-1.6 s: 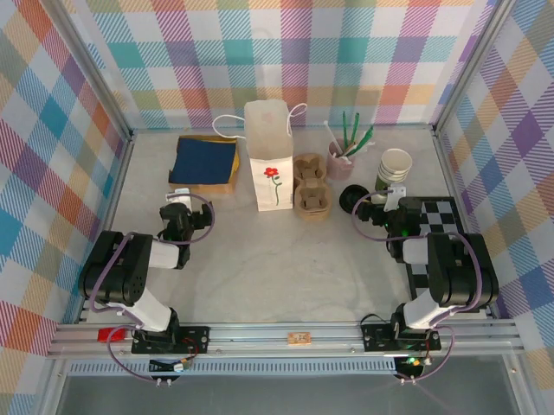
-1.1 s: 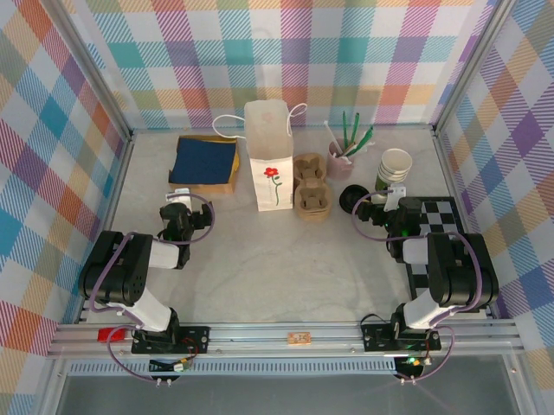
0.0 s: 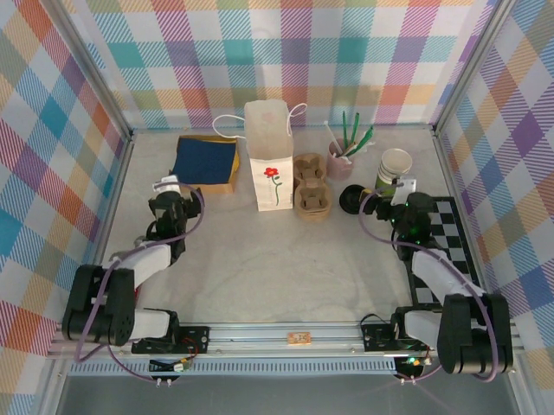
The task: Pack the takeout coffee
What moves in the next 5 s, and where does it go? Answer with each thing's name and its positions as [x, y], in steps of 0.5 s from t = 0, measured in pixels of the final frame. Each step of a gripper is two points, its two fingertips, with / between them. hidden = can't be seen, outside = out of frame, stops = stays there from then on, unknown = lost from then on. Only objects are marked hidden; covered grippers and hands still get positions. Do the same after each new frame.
green paper cup: [394, 167] [394, 167] [394, 167] [394, 167] [394, 167] [394, 167] [394, 167] [395, 168] [395, 163] [395, 156] [394, 145]
robot's left gripper: [164, 196]/[193, 190] [164, 188]/[192, 174] [194, 210]/[222, 203] [226, 238]/[254, 239] [226, 238]/[255, 239] [224, 239]/[252, 239] [223, 239]/[251, 239] [221, 240]/[249, 240] [220, 239]/[248, 240] [219, 237]/[247, 237] [218, 232]/[246, 232]
robot's right gripper: [368, 191]/[397, 191] [377, 203]/[403, 216] [366, 184]/[397, 192] [376, 161]/[402, 165] [377, 154]/[396, 155] [375, 162]/[391, 162] [380, 164]/[387, 164] [384, 164]/[385, 164] [385, 157]/[385, 157] [386, 147]/[386, 147] [384, 136]/[384, 136]

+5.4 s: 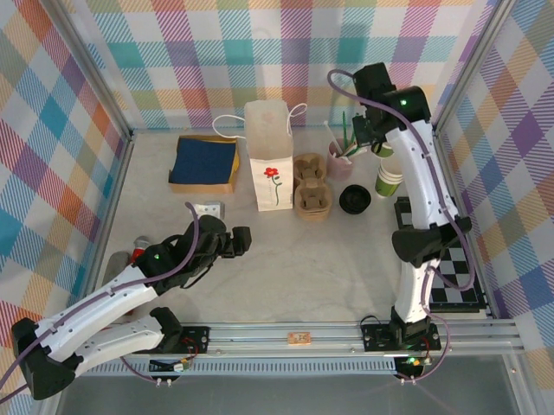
green paper cup: [389, 141] [351, 192] [334, 216] [316, 239] [310, 246] stops
robot's left gripper: [217, 231]/[245, 231] [224, 238]/[249, 234] [223, 245]/[245, 237] [216, 246]/[238, 238] [212, 248]/[234, 239] [210, 248]/[233, 239] [209, 245]/[233, 236] [210, 236]/[236, 230] [216, 240]/[242, 237] [212, 244]/[238, 241] [210, 245]/[236, 242]
robot's right gripper: [375, 133]/[375, 133] [338, 183]/[338, 183] [311, 233]/[311, 233] [295, 241]/[295, 241] [294, 243]/[294, 243] [295, 240]/[297, 239] [291, 240]/[306, 232] [315, 206]/[350, 198] [347, 212]/[379, 204] [347, 206]/[368, 199] [345, 209]/[361, 202]

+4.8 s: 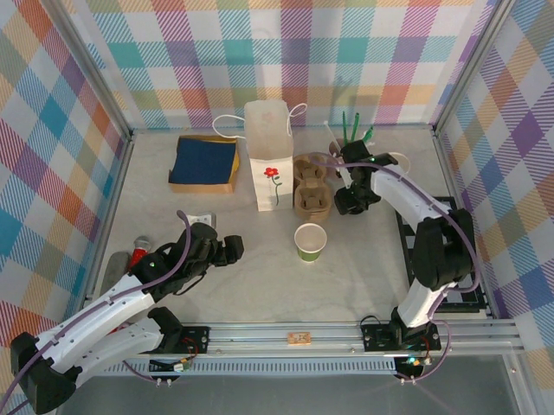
black cup lid: [355, 199] [355, 199] [355, 199] [355, 199] [356, 199] [354, 196] [350, 189] [339, 186] [248, 208] [208, 222] [203, 229]
robot's left gripper: [211, 244]/[238, 241] [209, 245]/[235, 242] [210, 246]/[236, 243] [210, 246]/[236, 243] [209, 245]/[235, 243] [209, 245]/[235, 242] [207, 246]/[234, 243] [214, 240]/[239, 238] [224, 219]/[244, 217] [183, 236]/[205, 221] [172, 240]/[187, 227]
robot's right gripper: [345, 208]/[363, 201] [344, 205]/[359, 198] [345, 205]/[357, 199] [345, 206]/[355, 201] [345, 207]/[354, 202] [348, 205]/[351, 203] [346, 204]/[349, 202] [331, 182]/[336, 180] [310, 171]/[314, 168] [286, 216]/[297, 209] [278, 228]/[290, 220]

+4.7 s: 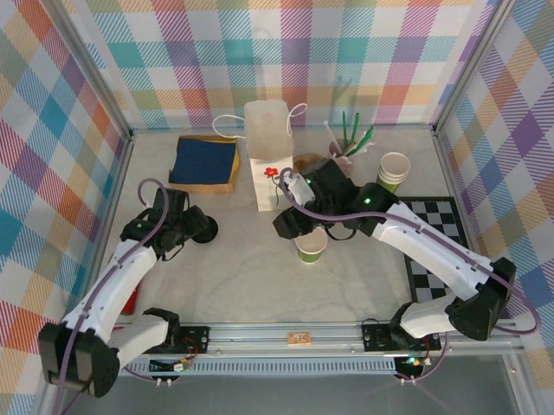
black cup lid: [203, 229] [203, 229] [202, 229] [200, 227] [197, 223] [213, 211] [220, 198] [227, 186] [234, 180] [238, 182] [241, 182]
robot's left gripper: [176, 235]/[198, 219] [178, 241]/[191, 230] [185, 240]/[194, 233] [187, 240]/[191, 237] [187, 234]/[189, 233] [202, 215]/[203, 214] [210, 196]/[211, 195] [214, 182]/[215, 182] [214, 174]/[215, 174] [219, 176]/[220, 176] [222, 176]/[223, 176]
robot's right gripper: [277, 225]/[289, 217] [279, 228]/[291, 220] [284, 229]/[296, 221] [285, 228]/[296, 222] [284, 229]/[295, 222] [269, 228]/[285, 222] [274, 222]/[282, 239] [262, 202]/[258, 223] [264, 188]/[253, 208] [266, 174]/[253, 192] [263, 174]/[253, 192]

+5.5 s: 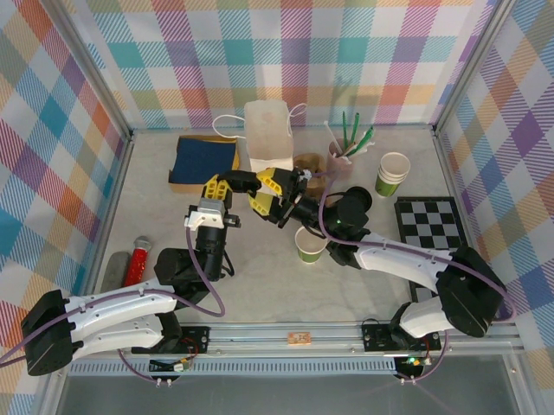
black cup lid: [240, 182] [237, 180] [238, 180] [241, 181] [254, 178] [278, 186] [314, 214] [316, 239] [320, 237] [320, 242] [320, 243]
robot's left gripper: [221, 177]/[222, 177] [219, 177]/[220, 177] [220, 178]/[223, 178] [222, 180]/[229, 181] [218, 180]/[237, 184] [210, 185]/[235, 192] [217, 197]/[241, 205] [222, 209]/[244, 216] stops
robot's right gripper: [260, 174]/[251, 190] [258, 176]/[253, 184] [260, 177]/[257, 182] [263, 180]/[262, 181] [272, 181]/[272, 182] [296, 190]/[296, 190] [327, 225]/[327, 225] [327, 247]/[327, 247] stops

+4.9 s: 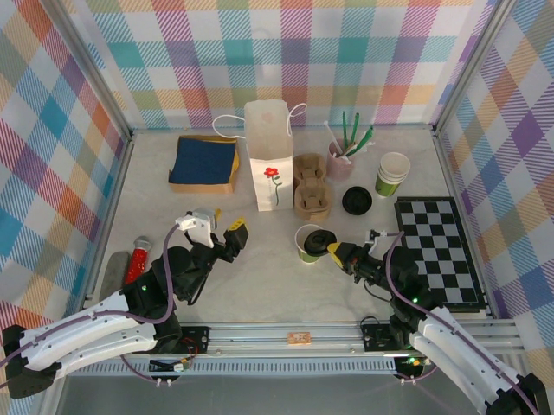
black cup lid: [320, 243] [319, 242] [319, 243] [318, 245] [316, 239] [313, 239] stops
robot's left gripper: [220, 210]/[242, 217] [219, 211]/[241, 217] [217, 211]/[239, 217] [216, 212]/[238, 218] [213, 211]/[235, 217] [212, 211]/[234, 217] [209, 213]/[231, 218] [208, 213]/[230, 218] [230, 218]/[253, 226] [260, 242]/[278, 246] [272, 250]/[288, 250]
robot's right gripper: [330, 248]/[330, 248] [329, 248]/[329, 249] [329, 250]/[330, 252] [330, 254]/[331, 257] [328, 249]/[329, 251] [326, 248]/[327, 251] [325, 246]/[327, 250] [323, 242]/[326, 248] [329, 230]/[337, 242] [319, 209]/[340, 219] [320, 221]/[343, 230]

